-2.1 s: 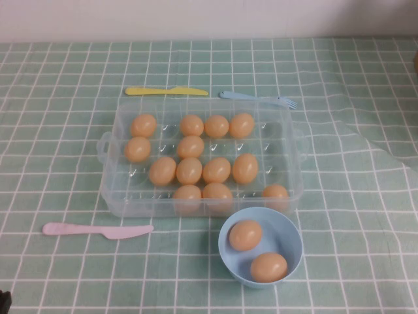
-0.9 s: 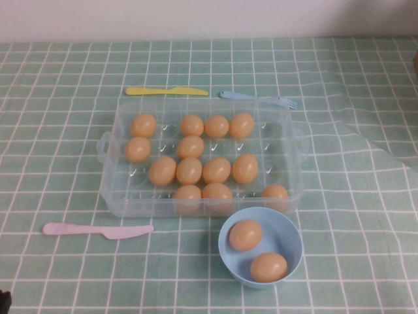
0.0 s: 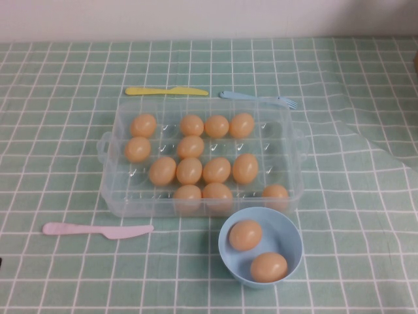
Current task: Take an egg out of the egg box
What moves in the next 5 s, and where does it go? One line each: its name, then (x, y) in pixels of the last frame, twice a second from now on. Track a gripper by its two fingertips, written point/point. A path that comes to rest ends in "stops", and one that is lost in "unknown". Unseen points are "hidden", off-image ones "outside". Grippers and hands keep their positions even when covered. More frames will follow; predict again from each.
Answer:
brown egg: (138, 150) (138, 150) (138, 150) (138, 150) (138, 150) (138, 150) (138, 150) (138, 151) (135, 142) (164, 138) (233, 177)
robot's left gripper: outside (45, 193)/(45, 193) (115, 155)/(115, 155) (144, 139)/(144, 139) (132, 124)/(148, 138) (129, 131)/(146, 148) (131, 137)/(147, 153) (132, 140)/(148, 157) (133, 141)/(146, 154) (137, 104)/(152, 120) (248, 174)/(261, 196)

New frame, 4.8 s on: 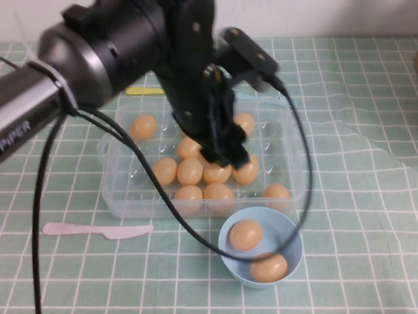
brown egg: (212, 154) (264, 211) (285, 236) (285, 241) (284, 243) (281, 244) stops
robot's left gripper: (210, 139)/(224, 158) (280, 209)/(282, 235) (284, 230)/(275, 253) (288, 231)/(279, 253) (290, 220)/(280, 251) (258, 154)/(258, 157) (171, 159)/(171, 159) (155, 182)/(155, 182) (66, 169)/(66, 169) outside outside

